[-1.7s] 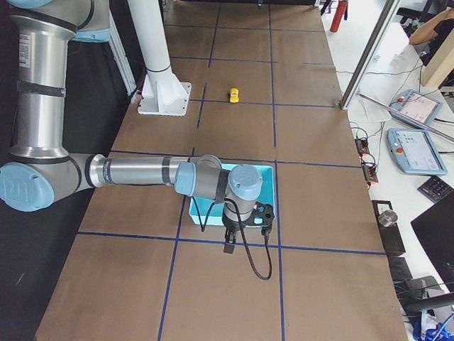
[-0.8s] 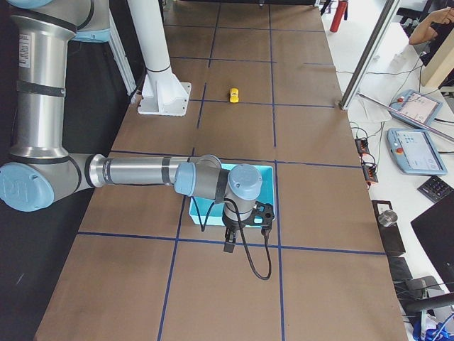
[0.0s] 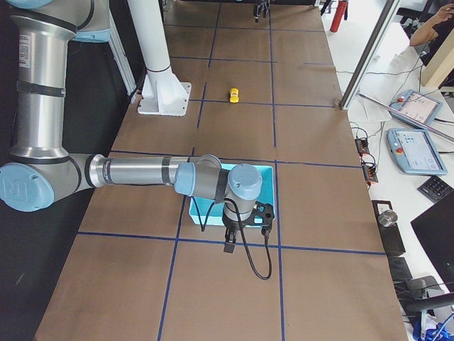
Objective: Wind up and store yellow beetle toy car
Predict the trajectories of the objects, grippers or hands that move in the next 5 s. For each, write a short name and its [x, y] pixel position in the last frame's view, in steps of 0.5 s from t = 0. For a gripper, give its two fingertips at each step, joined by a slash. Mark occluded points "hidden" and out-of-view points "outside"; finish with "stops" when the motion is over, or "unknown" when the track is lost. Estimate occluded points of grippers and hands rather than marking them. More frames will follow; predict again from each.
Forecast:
robot's left gripper: [261, 25]/[254, 29] [254, 46]/[243, 47] [241, 71]/[227, 69] [237, 85]/[222, 83] [238, 84]/[222, 81] [239, 85]/[223, 82] [239, 92]/[224, 91] [240, 98]/[225, 97] [241, 100]/[226, 99] stops

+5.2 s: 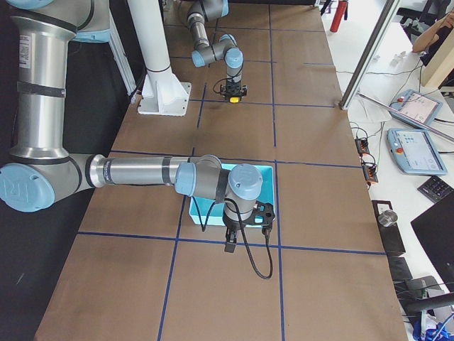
yellow beetle toy car: [234, 95] [236, 95] [238, 95] [241, 96] [242, 99] stops
robot's left gripper: [239, 102]/[225, 101] [237, 102]/[229, 102] [243, 100]/[234, 100] [245, 104]/[236, 104] [245, 107]/[237, 106] stops

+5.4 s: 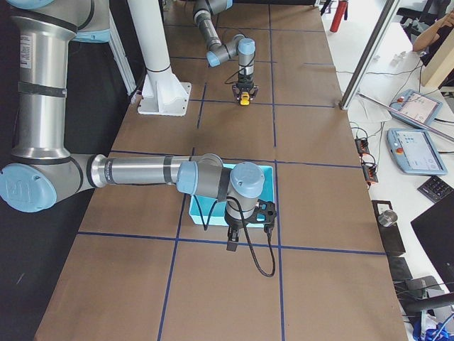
yellow beetle toy car: [245, 99] [245, 97] [245, 95] [245, 93] [244, 92] [243, 90] [243, 89] [242, 88] [241, 88] [241, 89] [237, 104]
robot's left gripper: [248, 106]/[239, 105] [248, 104]/[240, 104] [248, 103]/[239, 103] [246, 102]/[238, 101] [246, 100]/[238, 99] [246, 98]/[238, 98] [245, 97]/[237, 96] [244, 96]/[236, 95] [244, 95]/[236, 95] [245, 94]/[235, 93] [247, 93]/[233, 92]
robot's right gripper: [234, 221]/[231, 246] [234, 220]/[231, 245] [234, 220]/[231, 245] [237, 218]/[235, 243] [238, 218]/[235, 243] [238, 217]/[235, 242] [240, 216]/[237, 241] stops

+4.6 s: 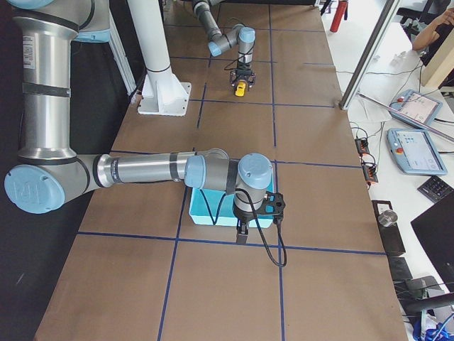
yellow beetle toy car: [240, 89] [237, 104] hidden hidden hidden hidden hidden hidden [224, 161] stops
robot's left gripper: [246, 94]/[234, 93] [247, 93]/[233, 92] [249, 91]/[235, 90] [252, 87]/[238, 86] [257, 76]/[242, 76] [264, 62]/[252, 66] [269, 42]/[260, 48] [263, 30]/[257, 35] [253, 14]/[250, 20] [245, 5]/[244, 11] [244, 4]/[243, 9]
robot's right gripper: [242, 214]/[240, 239] [242, 214]/[240, 239] [242, 214]/[240, 239] [242, 214]/[240, 239] [242, 213]/[241, 238] [242, 212]/[241, 237] [244, 198]/[245, 221] [246, 179]/[252, 199] [242, 163]/[253, 180] [237, 143]/[253, 155] [227, 142]/[246, 149]

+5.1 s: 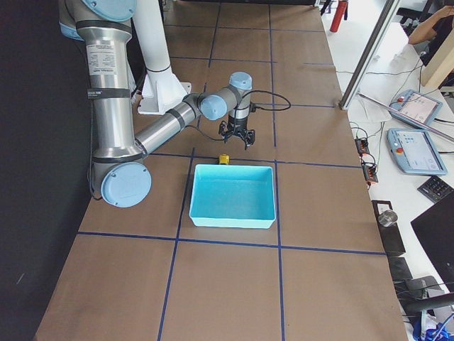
yellow beetle toy car: [224, 161] [224, 161] [224, 161] [224, 161] [224, 161] [224, 158] [223, 154] [225, 155] [225, 170] [226, 186] [227, 201]
robot's right gripper: [226, 143]/[245, 149] [220, 147]/[238, 151] [217, 153]/[235, 155] [215, 159]/[233, 161] [215, 161]/[233, 163] [218, 163]/[229, 164] [219, 147]/[228, 148] [220, 152]/[231, 153] [222, 179]/[232, 179] [220, 193]/[231, 193] [221, 201]/[232, 202]

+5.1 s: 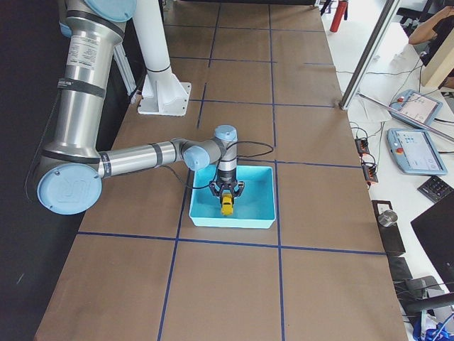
robot's right gripper: [222, 202]/[232, 203] [223, 204]/[233, 204] [222, 203]/[232, 203] [218, 200]/[236, 201] [219, 198]/[240, 201] [222, 205]/[242, 216] [218, 214]/[229, 236] [224, 213]/[226, 238] [232, 211]/[226, 236] [232, 214]/[225, 239] [231, 216]/[225, 241]

